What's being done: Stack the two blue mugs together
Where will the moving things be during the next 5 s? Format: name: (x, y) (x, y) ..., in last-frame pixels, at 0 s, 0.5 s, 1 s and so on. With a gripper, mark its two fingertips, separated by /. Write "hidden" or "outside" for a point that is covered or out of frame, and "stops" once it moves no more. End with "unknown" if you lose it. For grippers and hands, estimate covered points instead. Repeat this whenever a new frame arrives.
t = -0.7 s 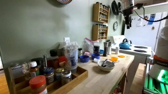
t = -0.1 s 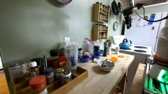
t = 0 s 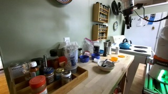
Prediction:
gripper: (129, 27)/(128, 29) (129, 27)/(128, 29) (129, 28)/(128, 29) (117, 31)/(113, 33) (116, 35)/(111, 37) (109, 42)/(102, 44) (103, 47)/(96, 48) (101, 52)/(93, 52) (94, 57)/(86, 56) (91, 59)/(87, 58) (88, 58)/(88, 58)

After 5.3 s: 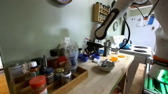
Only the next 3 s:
dark blue plastic mug: (83, 58) (87, 51) (95, 50) (95, 50) (96, 52) (96, 53) (96, 54)
gripper: (89, 57)/(88, 57) (92, 51)/(91, 51) (101, 49)/(100, 49) (100, 50)/(99, 50) (100, 51)/(100, 51) (101, 52)/(100, 52) (102, 53)/(99, 52)

